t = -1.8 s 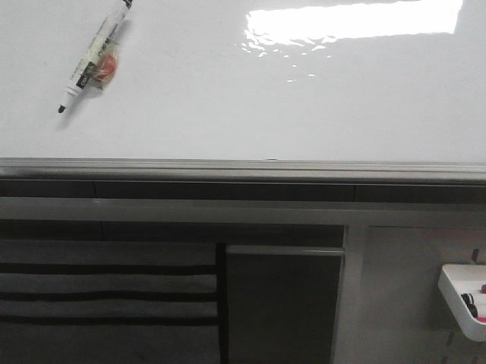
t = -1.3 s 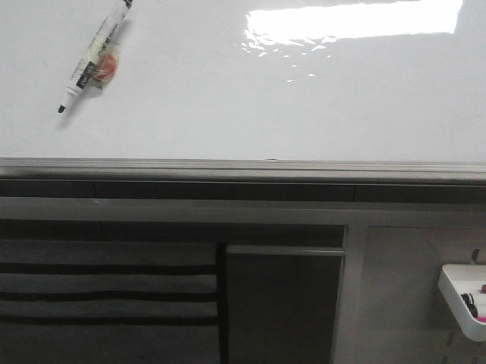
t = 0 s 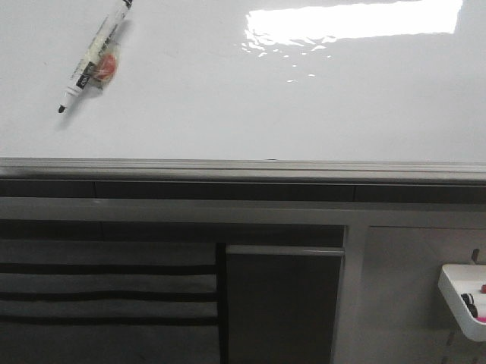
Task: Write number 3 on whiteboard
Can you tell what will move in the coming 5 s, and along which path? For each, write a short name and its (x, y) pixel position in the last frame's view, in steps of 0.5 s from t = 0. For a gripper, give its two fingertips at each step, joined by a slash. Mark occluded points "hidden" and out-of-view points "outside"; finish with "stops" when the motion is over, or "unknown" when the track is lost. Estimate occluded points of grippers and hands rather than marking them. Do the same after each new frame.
white marker with taped red magnet: (97, 56) (97, 56) (97, 56) (97, 56) (97, 56) (97, 56) (97, 56) (97, 56) (88, 52) (68, 42) (126, 91)
left gripper: outside outside outside outside outside (77, 84)/(53, 36) (93, 92)/(71, 45) (100, 93)/(80, 58) (82, 87)/(65, 65) (46, 83)/(33, 59) (67, 145)/(64, 105)

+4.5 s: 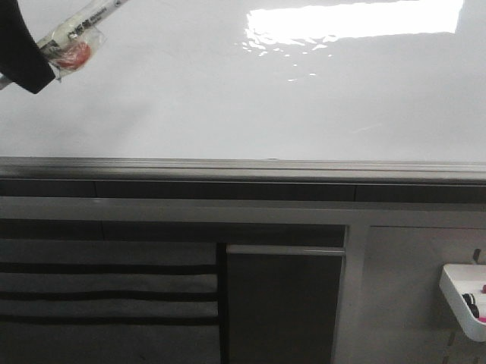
white marker with taped red magnet: (68, 42) (126, 91) (144, 97) (146, 96) (150, 92) (174, 86) (297, 55) (420, 23) (467, 22) (381, 23) (326, 54)
left gripper: (46, 83)/(33, 59) (67, 145)/(64, 105) (81, 155)/(84, 114) (83, 154)/(86, 113) (87, 151)/(90, 109) (87, 152)/(90, 109) outside outside outside outside outside
right gripper: outside (409, 23)/(419, 16) (193, 107)/(228, 80) (159, 106)/(197, 80) (160, 107)/(191, 82) (170, 103)/(194, 80) outside outside outside (341, 29)/(365, 33) (336, 46)/(360, 50)

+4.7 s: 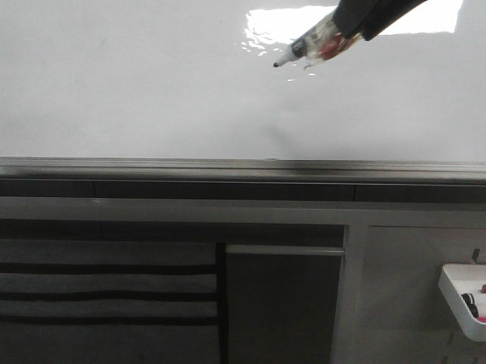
white marker with taped red magnet: (330, 37) (324, 65) (319, 92) (293, 81) (262, 59) (232, 38) (198, 39) (164, 40) (106, 43) (53, 55) (55, 69)
left gripper: outside outside outside outside outside (184, 89)/(185, 50) (160, 84)/(157, 52) (137, 79)/(129, 54) (94, 77)/(84, 49) (52, 86)/(46, 47) (59, 91)/(42, 62)
right gripper: (341, 29)/(365, 33) (333, 57)/(356, 61) (324, 85)/(347, 88) (307, 74)/(327, 70) (287, 54)/(303, 41) (267, 34)/(279, 11) outside outside outside outside outside

